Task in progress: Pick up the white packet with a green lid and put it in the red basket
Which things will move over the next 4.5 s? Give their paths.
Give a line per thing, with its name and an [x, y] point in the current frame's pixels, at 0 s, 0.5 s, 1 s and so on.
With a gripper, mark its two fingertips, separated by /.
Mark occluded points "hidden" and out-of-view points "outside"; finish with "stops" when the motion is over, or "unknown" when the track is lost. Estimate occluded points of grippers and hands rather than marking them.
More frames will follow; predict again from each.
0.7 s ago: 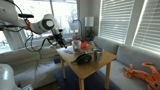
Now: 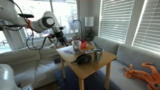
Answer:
small white packet with green lid: [76, 43] [76, 43] [76, 43] [76, 43] [76, 43] [76, 43] [76, 41] [76, 37] [78, 32] [81, 33]
gripper: [68, 46]/[64, 45] [67, 46]/[64, 45] [67, 43]/[65, 41] [67, 41]/[65, 38] [71, 42]/[71, 38] [76, 42]/[76, 39] [77, 42]/[77, 41] [76, 35]/[76, 35] [77, 29]/[77, 29] [82, 31]/[82, 31]

